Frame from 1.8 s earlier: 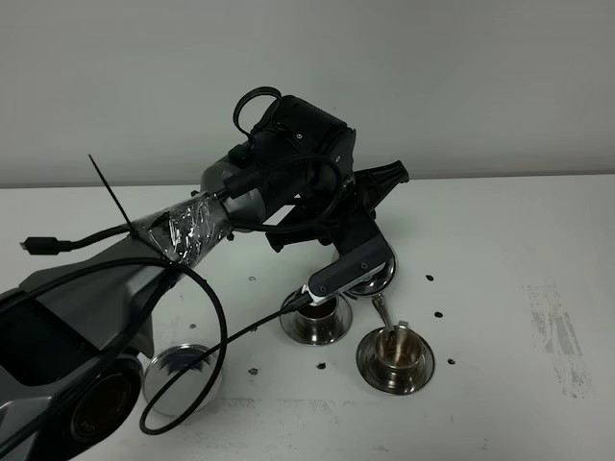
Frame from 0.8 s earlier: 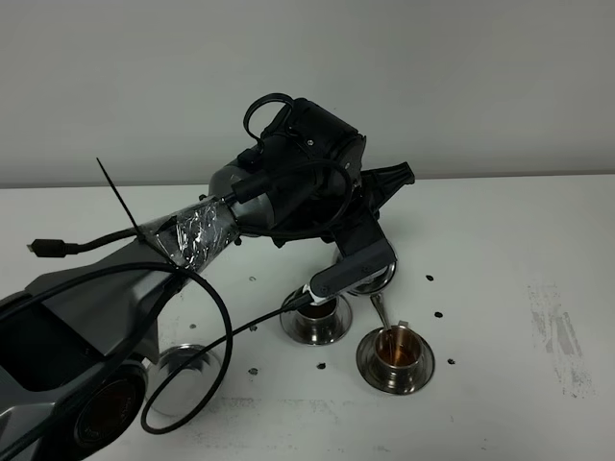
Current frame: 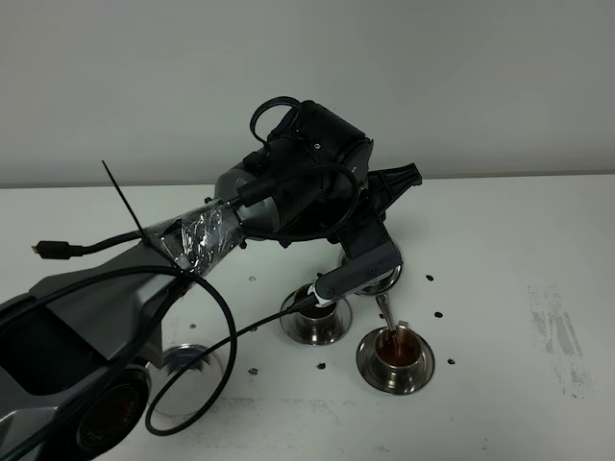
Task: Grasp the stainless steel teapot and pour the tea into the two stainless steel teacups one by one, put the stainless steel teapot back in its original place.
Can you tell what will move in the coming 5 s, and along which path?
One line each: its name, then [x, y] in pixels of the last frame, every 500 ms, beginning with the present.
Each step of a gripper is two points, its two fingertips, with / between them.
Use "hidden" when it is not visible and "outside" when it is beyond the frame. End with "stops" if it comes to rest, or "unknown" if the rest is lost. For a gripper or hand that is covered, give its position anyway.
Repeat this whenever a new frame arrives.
stainless steel teapot: [371, 261] [371, 261] [371, 260] [370, 258] [371, 257] [372, 257] [373, 259] [375, 257] [375, 240] [376, 222] [341, 186]
black robot gripper: [366, 224]/[355, 229] [366, 224]/[355, 229] [366, 223]/[354, 228] [365, 222]/[354, 226] [366, 221]/[354, 225] [366, 221]/[355, 225] [367, 222]/[356, 227] [367, 220]/[355, 225] [360, 206]/[350, 213] [354, 193]/[345, 201] [312, 171]/[310, 180]

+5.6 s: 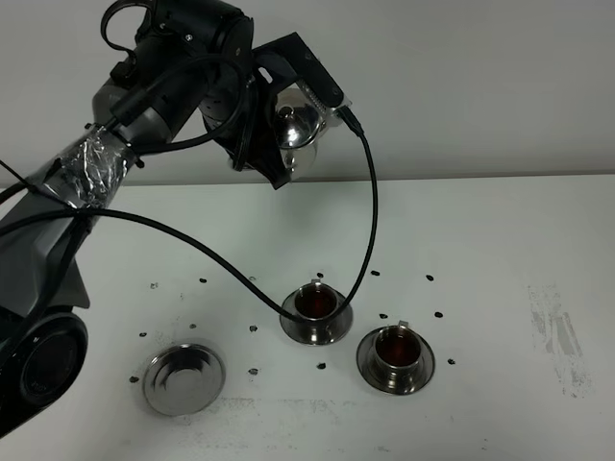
stainless steel teapot: [288, 136] [290, 133] [292, 128] [295, 123] [325, 137] [350, 148] [344, 142] [309, 180] [306, 255] [331, 309] [316, 358]
black robot gripper: [252, 142]/[259, 152] [252, 143]/[261, 152] [254, 141]/[263, 150] [258, 141]/[268, 149] [290, 158]/[301, 165] [318, 172]/[330, 178] [310, 166]/[321, 172] [271, 203]/[284, 210] [267, 276]/[279, 283] [293, 332]/[304, 340] [276, 381]/[288, 389]

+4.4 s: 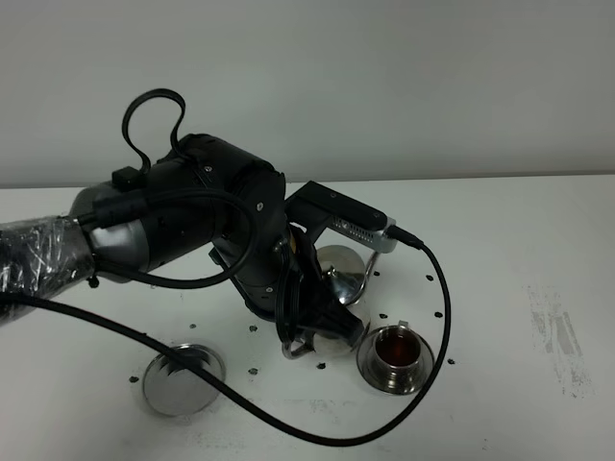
stainless steel teapot: [333, 303] [316, 358] [314, 365] [313, 376] [312, 377] [308, 356] [235, 299] [171, 322] [174, 344] [177, 352] [181, 350]
black robot gripper: [295, 326]/[307, 333] [277, 381]/[288, 388] [275, 388]/[287, 395] [274, 398]/[285, 405] [272, 400]/[283, 407] [267, 380]/[279, 387] [198, 324]/[212, 331] [140, 352]/[153, 357] [145, 374]/[159, 379] [149, 383]/[162, 388] [152, 381]/[165, 386]

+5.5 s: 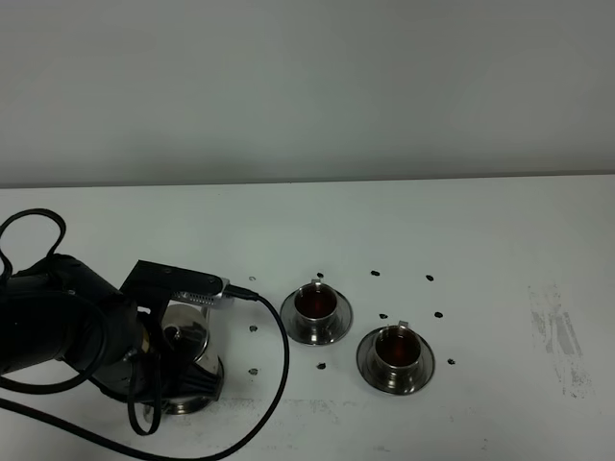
black robot gripper: [154, 384]/[167, 389] [155, 385]/[168, 390] [155, 386]/[168, 391] [145, 381]/[185, 394] [138, 372]/[201, 388] [134, 361]/[195, 377] [106, 352]/[161, 380] outside outside outside outside

